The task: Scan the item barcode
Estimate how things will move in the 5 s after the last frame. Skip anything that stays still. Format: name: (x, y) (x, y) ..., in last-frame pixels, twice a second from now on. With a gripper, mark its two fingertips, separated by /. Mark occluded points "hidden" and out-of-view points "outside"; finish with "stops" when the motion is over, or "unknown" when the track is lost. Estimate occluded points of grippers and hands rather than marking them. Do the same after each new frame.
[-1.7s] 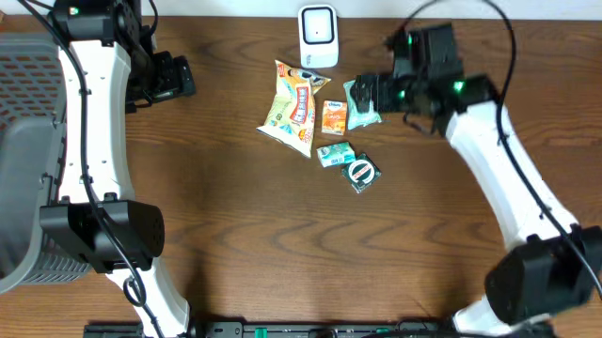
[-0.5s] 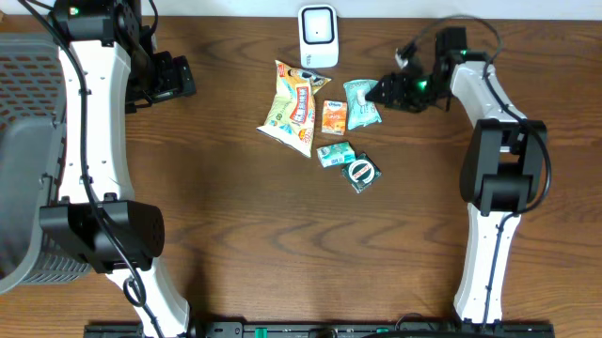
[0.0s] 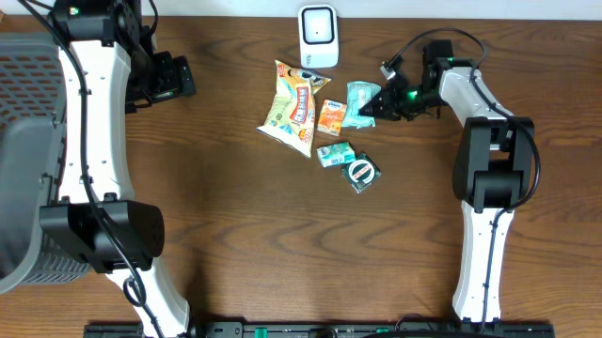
pale teal wipes packet: (361, 104) (375, 119) (383, 131) (376, 129) (404, 109) (394, 124) (397, 132) (385, 130) (368, 116) (333, 61) (326, 64)
robot's right gripper: (363, 113)/(363, 113) (408, 106)/(408, 106) (383, 136)/(389, 134) (384, 127)/(384, 127) (414, 126)/(414, 126) (363, 146)/(380, 135) (390, 111)/(426, 106) (401, 129)/(419, 132) (376, 124)/(376, 124) (336, 64)/(336, 64) (325, 58)/(325, 58)

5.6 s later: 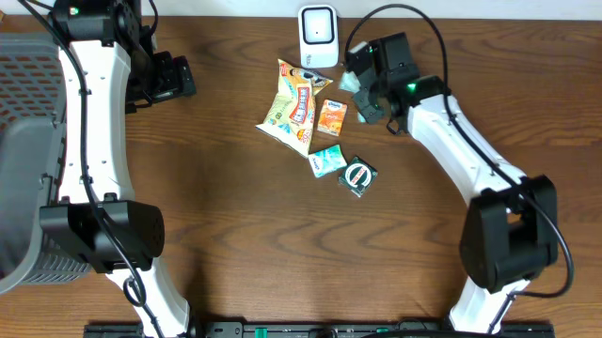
pale teal wipes packet: (360, 94) hidden (408, 120) (406, 122) (378, 91) (343, 52) (316, 22) (352, 29) (474, 54) (541, 95) (550, 96)
robot's right gripper: (373, 93)/(373, 93) (420, 120)/(422, 119) (362, 129)/(396, 111) (405, 105)/(433, 102) (399, 114)/(400, 114) (330, 33)/(332, 33) (311, 22)/(313, 23) (340, 28)/(342, 28) (511, 54)/(513, 54) (533, 79)/(578, 91) (497, 62)/(511, 64)

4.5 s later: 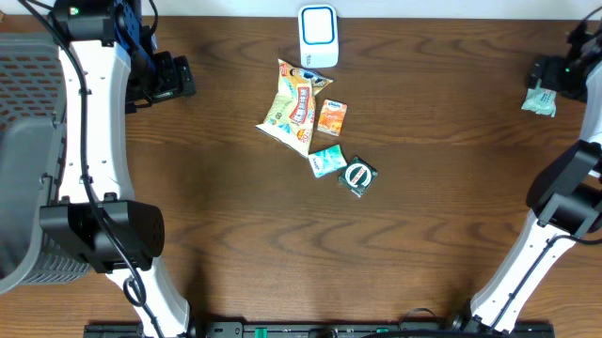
pale teal wipes packet: (541, 96) (550, 96) (560, 96) stops
large yellow printed bag: (294, 107) (294, 107) (294, 107) (294, 107) (294, 107) (294, 107) (294, 107) (294, 107) (296, 112) (346, 108) (384, 110)
robot's right gripper: (527, 77)/(571, 88) (498, 63)/(512, 65) (532, 94)/(547, 97) (516, 71)/(534, 76) (388, 85)/(409, 93) (311, 111)/(334, 106) (299, 116)/(325, 110) (293, 106)/(319, 104) (303, 119)/(303, 119) (343, 108)/(343, 108) (432, 108)/(434, 109)

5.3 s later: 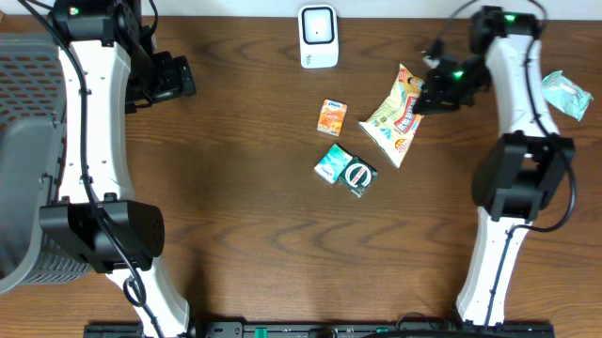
large yellow printed bag: (400, 115) (400, 115) (403, 114) (416, 116) (413, 115) (408, 113) (439, 117) (460, 121) (457, 125) stops
robot's right gripper: (417, 111)/(420, 111) (361, 117)/(403, 111) (365, 137)/(405, 121) (391, 130)/(391, 130) (377, 90)/(377, 90) (419, 118)/(419, 118) (485, 111)/(491, 117) (457, 81)/(485, 90) (448, 101)/(449, 102) (437, 99)/(444, 101) (415, 100)/(456, 98)

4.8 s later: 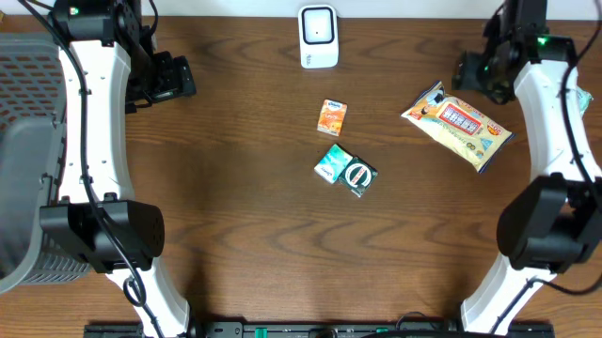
large yellow printed bag: (458, 126) (458, 126) (462, 124) (464, 126) (421, 117) (409, 118) (443, 135) (447, 140) (439, 135) (419, 98) (378, 67)
robot's right gripper: (451, 81)/(486, 87) (391, 130)/(431, 112) (428, 130)/(464, 110) (455, 127)/(455, 127) (384, 104)/(384, 104) (421, 109)/(422, 109) (463, 118)/(486, 129) (450, 118)/(486, 133) (442, 126)/(442, 126) (422, 84)/(422, 84) (383, 44)/(383, 44)

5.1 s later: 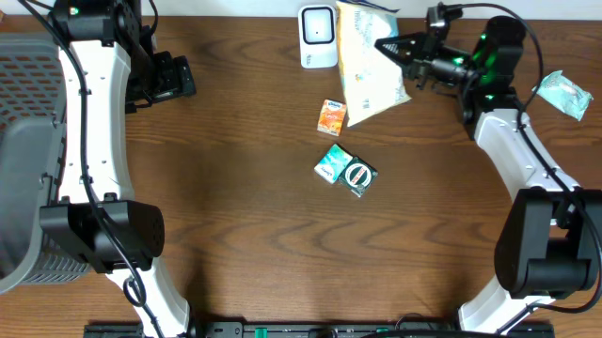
large yellow printed bag: (370, 61) (348, 64) (349, 64) (371, 66) (419, 91) (414, 115) (391, 137) (391, 138) (383, 98) (348, 31) (312, 19)
robot's right gripper: (374, 46)/(374, 46) (354, 48)/(354, 48) (354, 48)/(354, 48) (374, 49)/(374, 49) (413, 80)/(413, 80) (406, 114)/(407, 113) (355, 100)/(396, 84) (384, 130)/(418, 119) (383, 127)/(383, 127) outside (325, 16)/(326, 16)

